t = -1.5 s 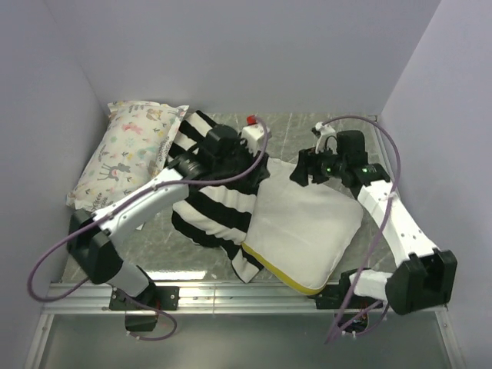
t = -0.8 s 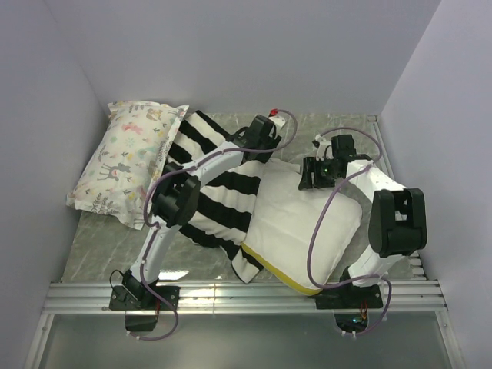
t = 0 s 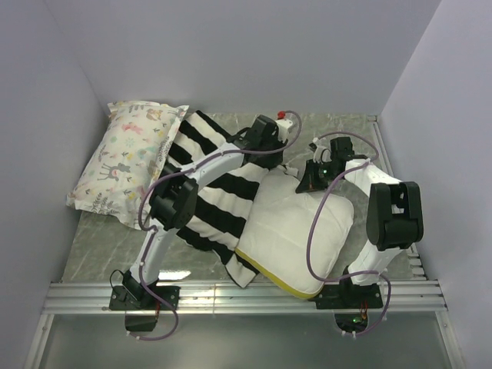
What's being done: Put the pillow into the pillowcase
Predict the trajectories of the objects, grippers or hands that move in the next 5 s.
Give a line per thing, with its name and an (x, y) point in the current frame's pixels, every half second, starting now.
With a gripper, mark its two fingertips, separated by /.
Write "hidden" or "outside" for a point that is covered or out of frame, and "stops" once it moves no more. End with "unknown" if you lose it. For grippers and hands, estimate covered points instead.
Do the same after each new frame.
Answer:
white pillow with yellow edge: (292, 228) (291, 229) (290, 231) (289, 233) (284, 235) (281, 235) (281, 232) (282, 228) (283, 226) (283, 226) (281, 215)
robot's left gripper: (283, 163)/(283, 163) (302, 186)/(302, 186) (278, 158)/(291, 167) (273, 160)/(287, 170) (282, 175)/(282, 175) (308, 192)/(308, 192) (306, 183)/(306, 183) (309, 187)/(312, 190) (215, 132)/(233, 143) (158, 150)/(177, 150) (160, 168)/(177, 171)
robot's right gripper: (296, 191)/(296, 191) (294, 191)/(294, 191) (296, 186)/(309, 187) (318, 202)/(335, 204) (318, 208)/(318, 208) (311, 205)/(311, 205) (309, 189)/(309, 189) (310, 188)/(310, 188) (308, 169)/(327, 162) (266, 256)/(272, 233) (261, 246)/(261, 245)

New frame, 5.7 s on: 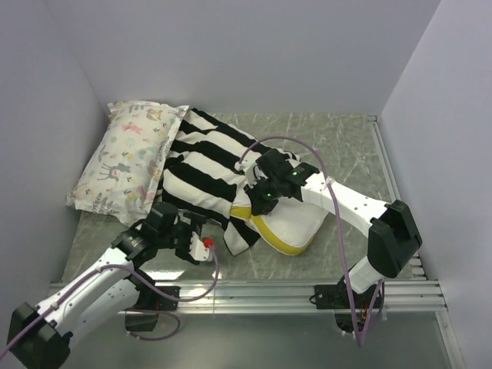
white pillow with yellow edge: (272, 199) (271, 199) (269, 195) (269, 199) (269, 208) (269, 209) (263, 211) (263, 224) stops
black and white striped pillowcase: (214, 175) (214, 175) (211, 173) (209, 179) (211, 183) (211, 187) (212, 188) (221, 203) (214, 205) stops
robot's left gripper: (205, 219)/(202, 245) (236, 224)/(227, 241) (266, 247)/(266, 247) (265, 266)/(263, 270) (244, 222)/(246, 242) (242, 188)/(253, 198) (251, 189)/(251, 189) (301, 225)/(301, 225) (273, 189)/(279, 201) (270, 151)/(287, 162) (276, 177)/(276, 177)
robot's right gripper: (253, 212)/(253, 212) (253, 214)/(253, 214) (245, 217)/(245, 217) (236, 223)/(238, 223) (263, 198)/(275, 192) (307, 202)/(322, 206) (304, 210)/(309, 212) (298, 213)/(298, 213) (301, 206)/(311, 212) (305, 200)/(317, 208) (304, 204)/(313, 210)

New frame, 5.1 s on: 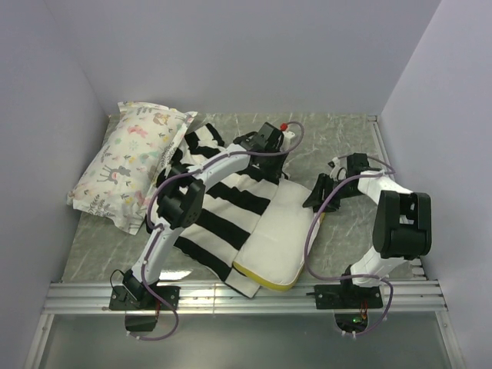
white pillow with yellow edge: (261, 224) (260, 223) (258, 215) (258, 215) (258, 215) (258, 216) (262, 215) (283, 208) (290, 205) stops
black and white striped pillowcase: (215, 206) (226, 194) (219, 192) (218, 192) (217, 192) (213, 193) (214, 191) (234, 187) (237, 186) (231, 184) (229, 182)
animal print pillow: (131, 163) (131, 163) (131, 163) (131, 163) (131, 163) (131, 164) (132, 164) (132, 164) (132, 164) (124, 159) (118, 156)
robot's left gripper: (282, 178)/(282, 178) (317, 181)/(317, 181) (235, 137)/(251, 142) (182, 175)/(198, 187) (208, 201)/(208, 201) (246, 219)/(247, 220) (191, 184)/(203, 193) (263, 193)/(271, 200) (233, 175)/(247, 186) (156, 173)/(171, 174) (132, 143)/(149, 146)
robot's right gripper: (303, 205)/(310, 210) (300, 202)/(304, 205) (303, 187)/(319, 189) (273, 221)/(288, 211) (267, 230)/(279, 221) (265, 226)/(278, 220) (265, 222)/(279, 209) (307, 215)/(322, 210) (310, 216)/(325, 204) (298, 231)/(310, 219) (297, 230)/(310, 220)

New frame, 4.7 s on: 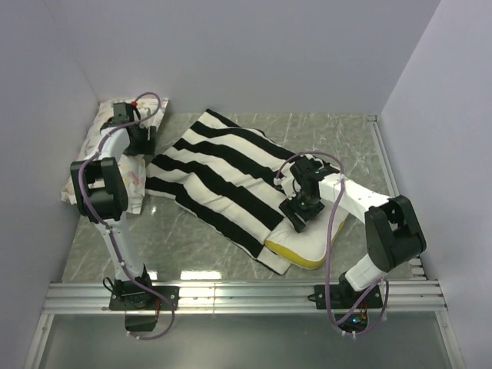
white pillow with yellow edge: (290, 205) (290, 205) (290, 205) (289, 202) (283, 195) (278, 190) (278, 188) (269, 187) (268, 189) (266, 192) (263, 200)
black and white striped pillowcase: (228, 182) (230, 182) (231, 182) (232, 180) (231, 173) (226, 166) (224, 165) (221, 176) (224, 177) (224, 181) (219, 201)
robot's left gripper: (136, 154)/(153, 154) (148, 150)/(165, 156) (199, 188)/(214, 197) (209, 203)/(217, 209) (252, 221)/(252, 221) (235, 196)/(244, 211) (237, 205)/(242, 211) (266, 234)/(266, 235) (219, 196)/(232, 207) (221, 213)/(223, 214) (269, 248)/(269, 251)
robot's right gripper: (298, 231)/(310, 220) (298, 225)/(311, 215) (295, 249)/(304, 226) (292, 234)/(292, 234) (282, 226)/(282, 226) (271, 213)/(271, 213) (270, 210)/(270, 210) (269, 211)/(269, 211) (272, 217)/(272, 217) (272, 218)/(272, 218) (272, 222)/(272, 222)

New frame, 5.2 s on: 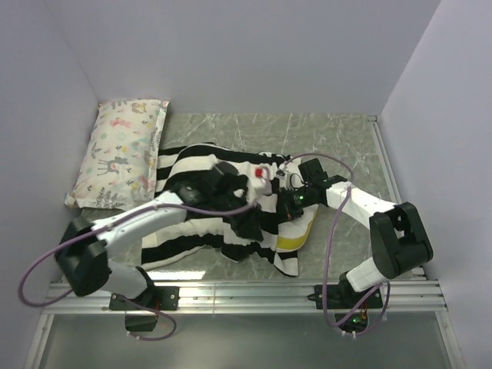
white pillow with yellow edge: (262, 203) (266, 209) (278, 230) (276, 233) (275, 235) (273, 236) (272, 237) (271, 239) (268, 241) (264, 240) (263, 239)
black and white striped pillowcase: (217, 208) (214, 211) (221, 223) (220, 224) (222, 224) (223, 224) (222, 224) (225, 223) (228, 222) (222, 224) (221, 225)
robot's left gripper: (260, 230)/(263, 239) (227, 150)/(241, 157) (254, 199)/(261, 210) (246, 148)/(261, 159) (247, 176)/(253, 179) (290, 198)/(290, 198) (249, 166)/(264, 173) (261, 185)/(261, 185) (286, 197)/(286, 198) (254, 155)/(271, 164) (253, 176)/(253, 176)
robot's right gripper: (271, 223)/(271, 223) (276, 220)/(286, 208) (303, 180)/(321, 174) (303, 201)/(319, 196) (308, 208)/(312, 207) (303, 210)/(303, 210) (303, 211)/(303, 211) (301, 211)/(301, 211) (301, 223)/(301, 223) (299, 214)/(299, 214) (298, 215)/(298, 215)

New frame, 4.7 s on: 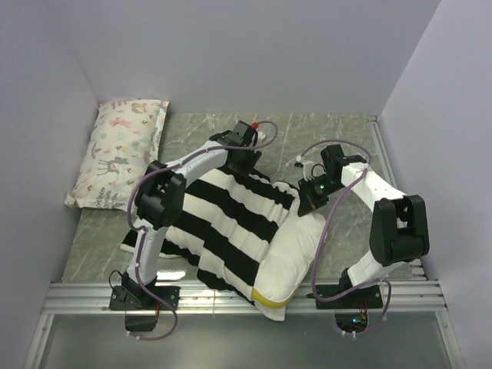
white pillow with yellow edge: (263, 239) (262, 240) (260, 240) (260, 238) (260, 238) (260, 238) (260, 239) (260, 240) (262, 242) (267, 231) (279, 214)
black and white striped pillowcase: (220, 225) (221, 223) (220, 221) (220, 223) (220, 223) (220, 223) (223, 220) (232, 220) (232, 218) (225, 217) (232, 207)
robot's left gripper: (238, 169)/(248, 176) (277, 188)/(277, 188) (287, 211)/(288, 212) (247, 157)/(256, 164) (251, 169)/(263, 177) (256, 173)/(263, 178) (281, 187)/(281, 187) (293, 200)/(293, 200) (296, 222)/(296, 222) (274, 184)/(283, 194) (223, 198)/(233, 206)
robot's right gripper: (299, 214)/(299, 214) (298, 218)/(298, 218) (295, 217)/(295, 217) (296, 215)/(296, 215) (296, 215)/(296, 215) (296, 215)/(296, 215) (296, 216)/(296, 216) (299, 218)/(299, 218) (299, 219)/(299, 219) (298, 207)/(298, 207) (320, 193)/(320, 193)

